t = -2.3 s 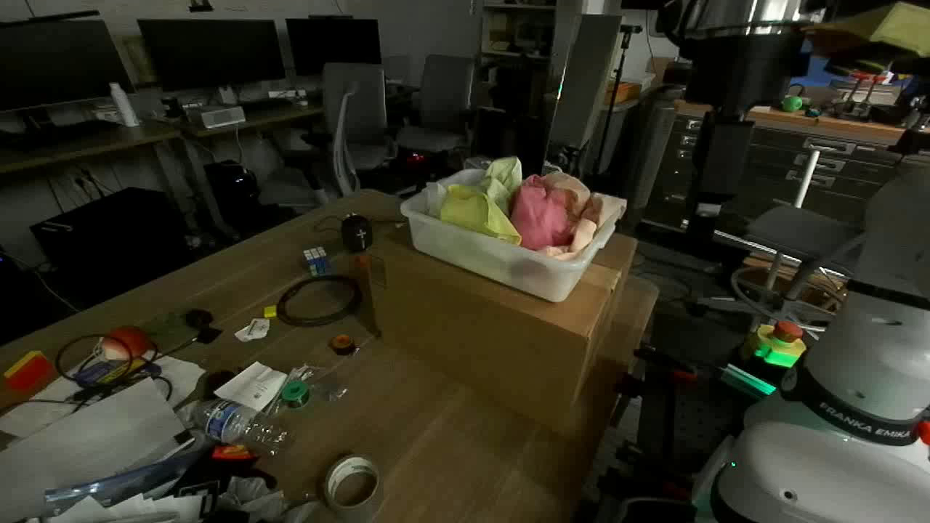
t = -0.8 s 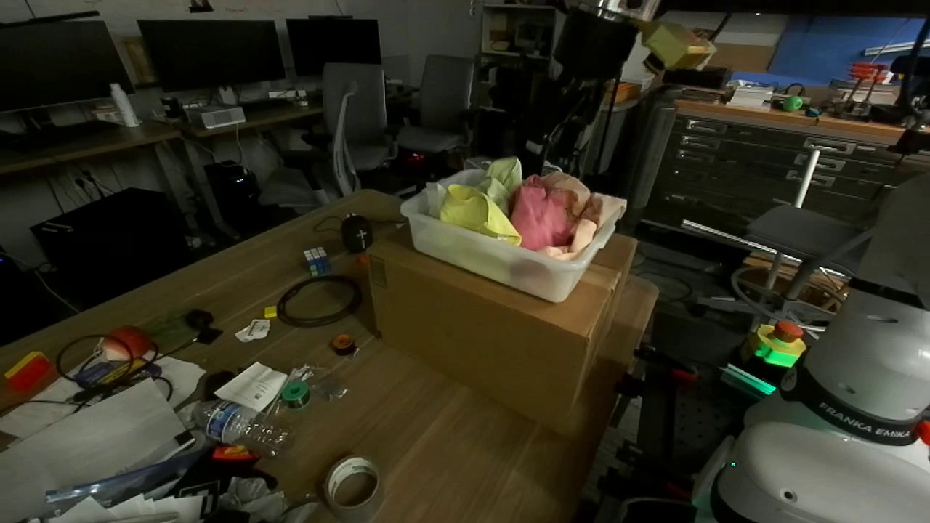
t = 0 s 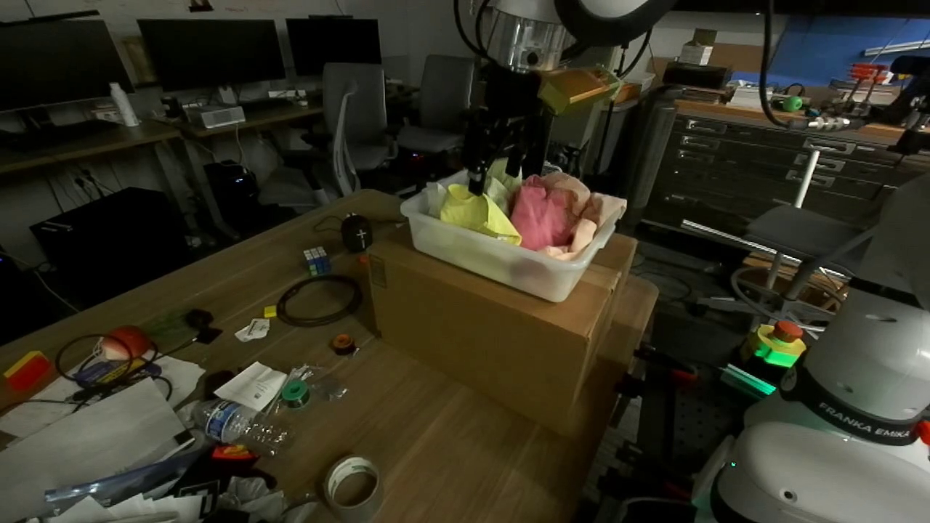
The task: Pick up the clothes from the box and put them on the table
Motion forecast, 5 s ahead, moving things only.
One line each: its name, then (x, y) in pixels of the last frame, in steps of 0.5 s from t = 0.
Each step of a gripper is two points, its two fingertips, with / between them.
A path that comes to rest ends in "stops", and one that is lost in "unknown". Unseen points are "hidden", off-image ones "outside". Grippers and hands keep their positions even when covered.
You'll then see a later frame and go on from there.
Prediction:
yellow cloth: (478, 215) (478, 215) (478, 215) (479, 219) (481, 222) (484, 221) (489, 200) (494, 179) (505, 134) (512, 106) (475, 149)
gripper: (510, 174)/(476, 191) (500, 184)/(468, 204) (498, 197)/(467, 215) (496, 208)/(465, 227) (497, 216)/(466, 235) (490, 223)/(472, 234) (479, 223)/(478, 224) (487, 171)/(486, 171) (505, 65)/(503, 65) outside (466, 22)/(464, 22)

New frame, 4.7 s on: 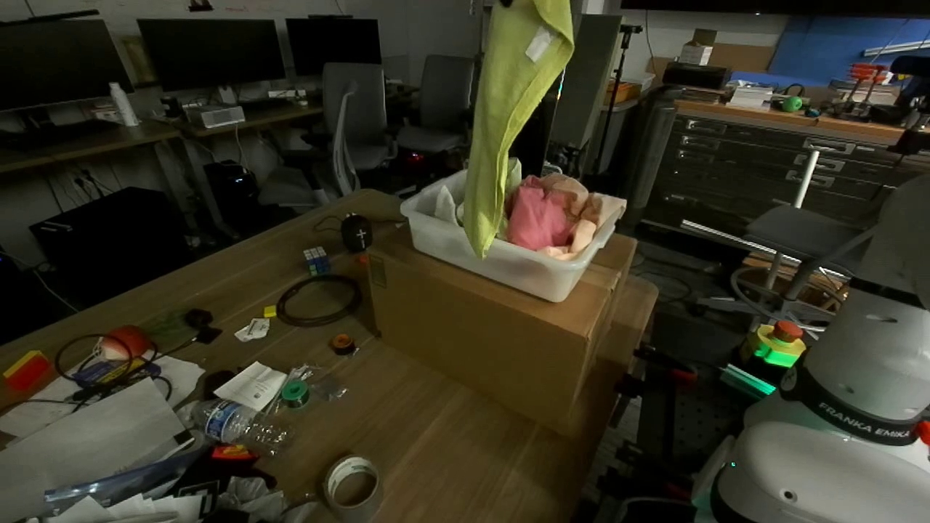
yellow cloth: (513, 102) (456, 172) (419, 324) (385, 471) stops
gripper: outside (435, 41)/(433, 41) (358, 92)/(355, 93) (390, 97)/(358, 113) (473, 105)/(425, 128) (533, 152)/(487, 170) (555, 184)/(510, 197) (552, 209)/(508, 221) (556, 221)/(513, 235) (557, 221)/(519, 234) (543, 227)/(530, 231)

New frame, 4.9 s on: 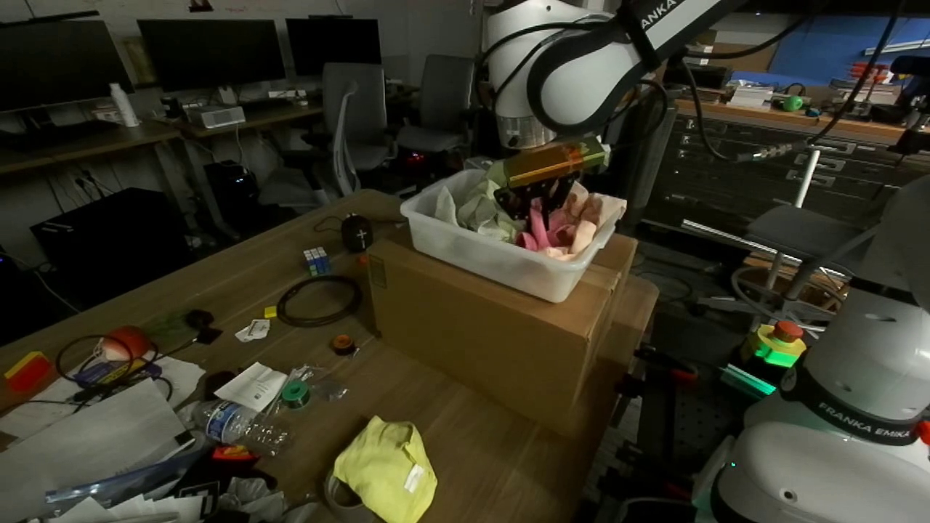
pink garment: (542, 225) (542, 221) (536, 166) (548, 96) (525, 94) (452, 134) (371, 159) (333, 196) (355, 343) (375, 479) (375, 479)
pale green towel: (490, 211) (491, 209) (496, 180) (489, 162) (484, 157) (409, 221) (318, 330) (302, 370) hidden hidden hidden
gripper: (545, 226)/(528, 231) (536, 214)/(532, 215) (535, 130)/(531, 130) (547, 39)/(542, 37) (522, 36)/(516, 35) (434, 67)/(427, 65) (334, 56)/(323, 54) (305, 142)/(297, 144) (331, 134)/(299, 151) (424, 101)/(370, 122) (493, 136)/(448, 155)

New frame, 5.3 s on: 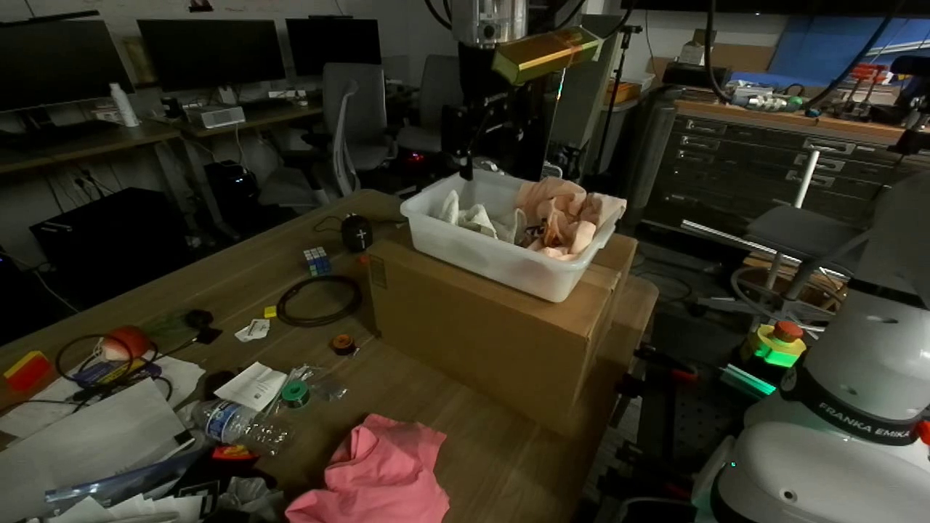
white towel: (478, 221) (478, 221) (479, 222) (480, 223) (481, 224) (484, 225) (483, 224) (481, 223) (478, 195) (467, 173) (426, 201)
gripper: (510, 155)/(468, 175) (505, 163)/(472, 184) (496, 178)/(471, 197) (486, 207)/(465, 223) (486, 217)/(466, 233) (486, 214)/(464, 232) (484, 224)/(474, 232) (480, 222)/(477, 224) (488, 169)/(485, 170) (484, 81)/(480, 81) (454, 48)/(449, 46)

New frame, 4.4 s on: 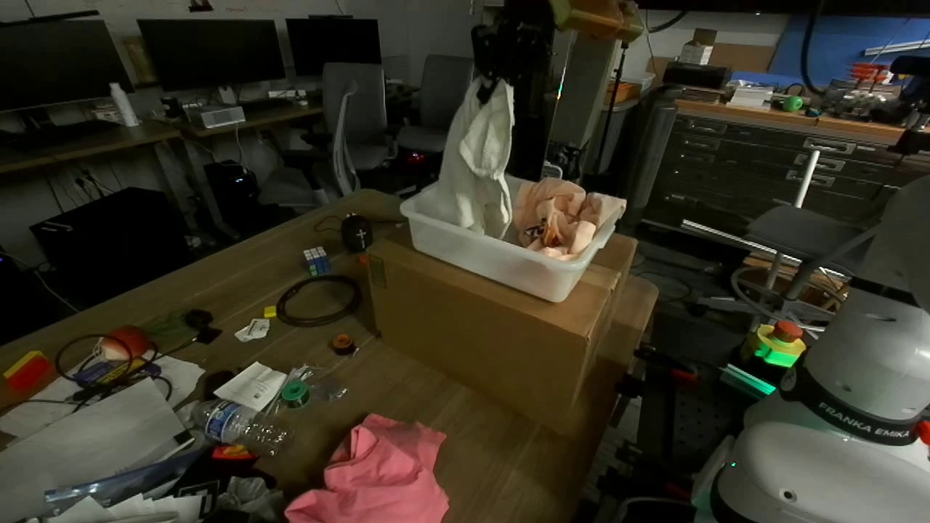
white towel: (475, 167) (434, 196) (394, 224) (348, 229) (348, 297) (363, 421) stops
gripper: (487, 99)/(483, 99) (463, 46)/(458, 44) (409, 87)/(404, 86) (345, 122)/(339, 124) (359, 122)/(326, 131) (454, 128)/(395, 150) (550, 171)/(497, 193) (604, 197)/(560, 219) (600, 205)/(575, 230) (586, 215)/(567, 240) (587, 213)/(562, 237)

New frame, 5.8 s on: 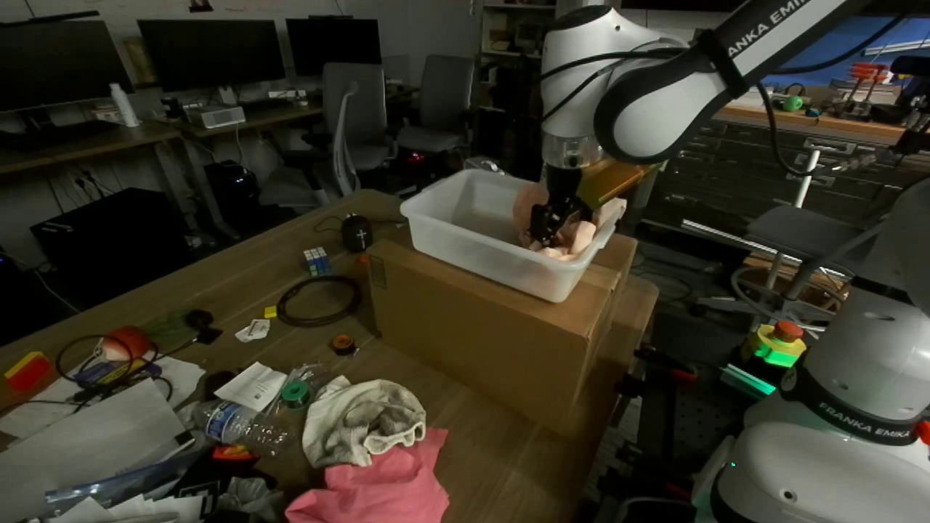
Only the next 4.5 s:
peach printed shirt: (565, 221) (564, 222) (564, 222) (556, 219) (540, 191) (515, 128) (476, 147) (421, 167) (391, 249) (400, 433)
gripper: (582, 227)/(548, 250) (581, 238)/(555, 255) (567, 251)/(560, 255) (554, 228)/(550, 229) (543, 149)/(540, 150) (534, 38)/(530, 37) (501, 42)/(497, 41) (420, 58)/(414, 59) (394, 64)/(373, 72) (462, 90)/(414, 117)

